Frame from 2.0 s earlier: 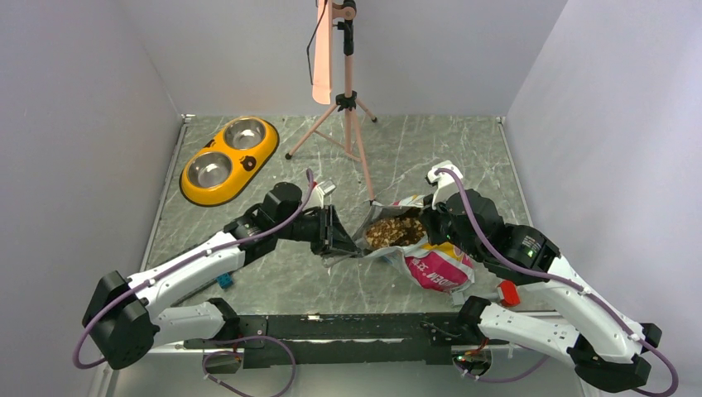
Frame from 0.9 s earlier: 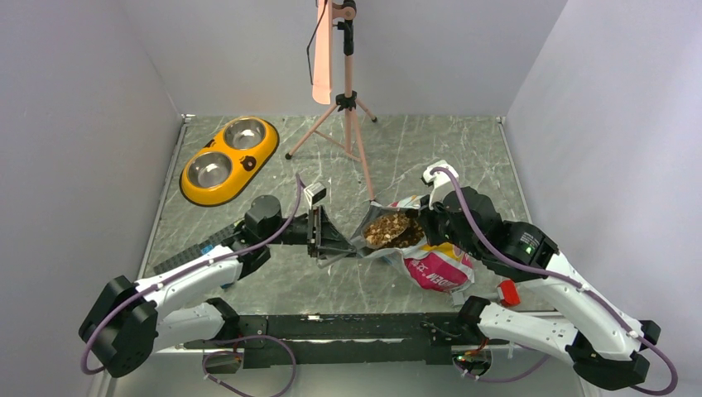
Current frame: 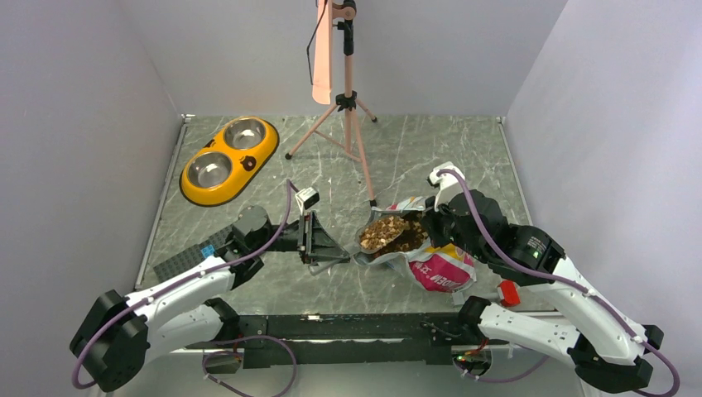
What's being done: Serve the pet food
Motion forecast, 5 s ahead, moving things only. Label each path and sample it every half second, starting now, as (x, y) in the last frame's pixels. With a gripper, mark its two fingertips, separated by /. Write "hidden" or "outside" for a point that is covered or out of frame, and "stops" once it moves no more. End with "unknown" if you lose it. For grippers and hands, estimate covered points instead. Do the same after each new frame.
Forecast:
clear plastic scoop: (364, 240) (356, 235) (337, 217) (295, 184) (257, 153) (235, 141) (227, 144) (228, 147) (231, 146) (233, 141) (234, 136)
open pet food bag: (420, 246) (421, 245) (422, 245) (424, 245) (424, 245) (427, 240) (429, 235) stops
robot's left gripper: (349, 258)/(349, 255) (341, 262)/(341, 260) (327, 232)/(327, 230) (291, 199)/(290, 196) (254, 166)/(253, 163) (238, 155)/(237, 151) (229, 156)/(228, 152) (228, 161)/(227, 156) (234, 155)/(234, 150) (237, 145)/(238, 139) (242, 139)/(242, 133)
robot's right gripper: (421, 220)/(421, 220) (426, 210)/(426, 210) (434, 206)/(434, 206) (439, 209)/(439, 209) (434, 211)/(434, 211) (442, 193)/(442, 193) (441, 189)/(441, 189) (443, 187)/(443, 187) (447, 188)/(447, 188) stops

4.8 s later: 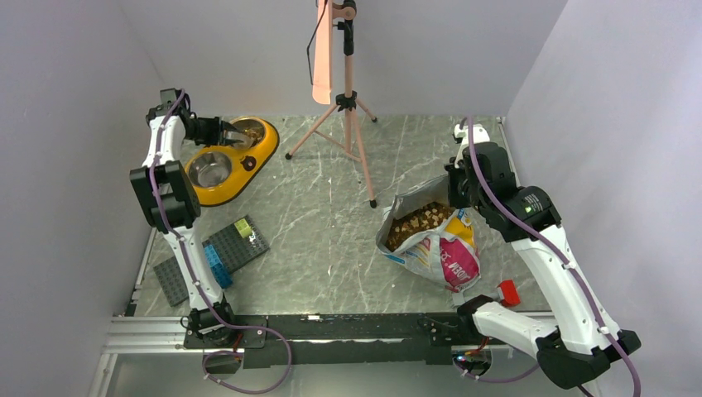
clear plastic scoop: (235, 137) (231, 135) (228, 133) (225, 140) (223, 147) (291, 212) (355, 245) (391, 260) (400, 257) (407, 252) (400, 248)
open pet food bag: (430, 235) (430, 235) (430, 235) (429, 235) (429, 236) (428, 239) (424, 244) stops
robot's left gripper: (243, 140)/(243, 134) (241, 137)/(241, 132) (237, 133)/(237, 127) (234, 134)/(234, 129) (233, 149)/(234, 142) (287, 229)/(290, 226) (368, 262)/(373, 260) (372, 280)/(377, 275) (415, 255)/(420, 250) (393, 258)/(399, 255) (380, 264)/(386, 261)
robot's right gripper: (451, 188)/(451, 188) (450, 188)/(450, 188) (449, 189)/(449, 189) (448, 189)/(448, 189) (446, 190)/(446, 190) (441, 196)/(441, 196) (424, 205)/(424, 205) (422, 214)/(422, 214) stops

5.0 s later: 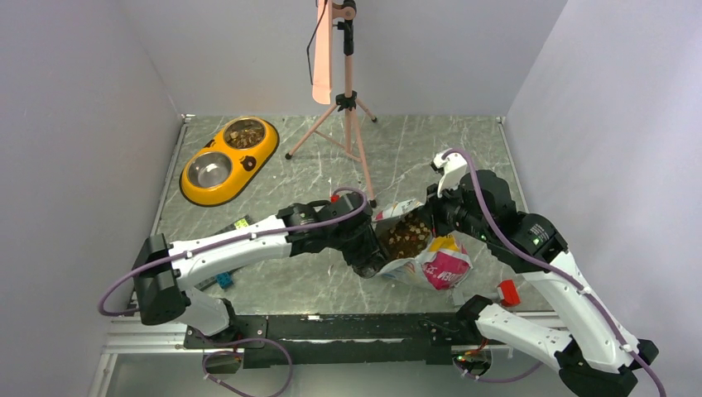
clear plastic scoop: (399, 248) (405, 237) (396, 231) (394, 222) (392, 215) (383, 218) (373, 226) (364, 230) (358, 227) stops
open pet food bag: (422, 247) (423, 247) (410, 251) (403, 250) (402, 247) (403, 247) (403, 247) stops
robot's left gripper: (381, 264)/(387, 261) (401, 250)/(406, 247) (390, 242)/(392, 241) (387, 233)/(390, 230) (386, 229)/(390, 225) (376, 231)/(379, 228) (357, 239)/(361, 236) (352, 245)/(356, 242) (346, 243)/(348, 240) stops
robot's right gripper: (417, 213)/(417, 213) (418, 212)/(418, 212) (417, 215)/(417, 215) (415, 213)/(415, 213) (414, 210)/(414, 210) (414, 209)/(414, 209) (417, 207)/(417, 207) (418, 207)/(418, 207) (421, 206)/(421, 206) (428, 204)/(428, 204) (436, 202)/(436, 202)

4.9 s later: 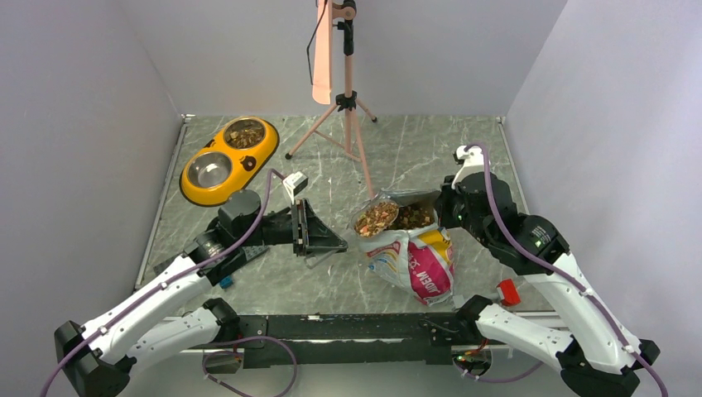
clear plastic scoop: (360, 228) (342, 208) (303, 171) (256, 153) (201, 159) (196, 176) (197, 183) (194, 180) (195, 170) (195, 168) (242, 191)
robot's left gripper: (346, 246)/(347, 244) (335, 226)/(335, 223) (298, 185)/(297, 181) (255, 160)/(254, 155) (204, 171)/(203, 167) (203, 190)/(202, 185) (200, 190)/(200, 184) (200, 181)/(201, 175) (206, 168)/(207, 162) (205, 168)/(207, 162) (250, 199)/(253, 193)

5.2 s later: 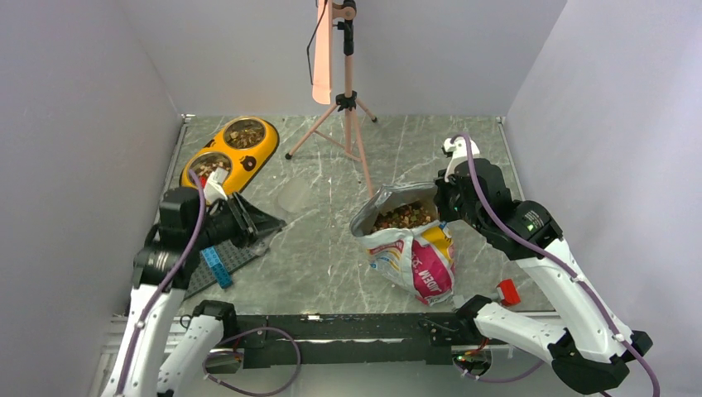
clear plastic scoop: (284, 208) (358, 232) (367, 255) (379, 257) (393, 245) (393, 237) (384, 235) (376, 238) (371, 239) (366, 240) (362, 242)
open pet food bag: (407, 241) (404, 246) (397, 259) (400, 255) (406, 253) stops
robot's left gripper: (281, 225)/(284, 222) (346, 250)/(349, 247) (357, 266)/(361, 261) (370, 267)/(374, 262) (386, 257)/(390, 252) (386, 251)/(389, 248) (369, 249)/(371, 247) (359, 253)/(362, 251) (351, 249)/(353, 248) (349, 254)/(349, 254) (345, 259)/(345, 260)
robot's right gripper: (436, 198)/(436, 198) (416, 209)/(416, 209) (394, 230)/(394, 230) (398, 219)/(398, 219) (396, 217)/(396, 217) (408, 213)/(408, 213) (419, 205)/(419, 205) stops

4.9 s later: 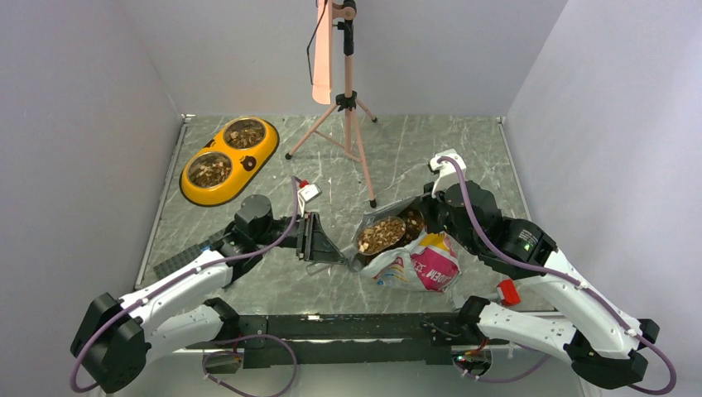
clear plastic scoop: (364, 243) (347, 233) (304, 192) (251, 165) (215, 173) (192, 182) (194, 187) (194, 183) (193, 177) (189, 173) (186, 168)
robot's left gripper: (345, 259)/(346, 260) (329, 251)/(329, 251) (299, 213)/(299, 212) (249, 179)/(248, 176) (209, 180)/(207, 177) (198, 193)/(197, 189) (202, 201)/(201, 196) (202, 186)/(202, 181) (201, 179)/(201, 172) (199, 175)/(199, 169) (196, 166)/(195, 159)
robot's right gripper: (419, 203)/(419, 203) (424, 201)/(424, 201) (428, 202)/(428, 202) (437, 206)/(437, 206) stops

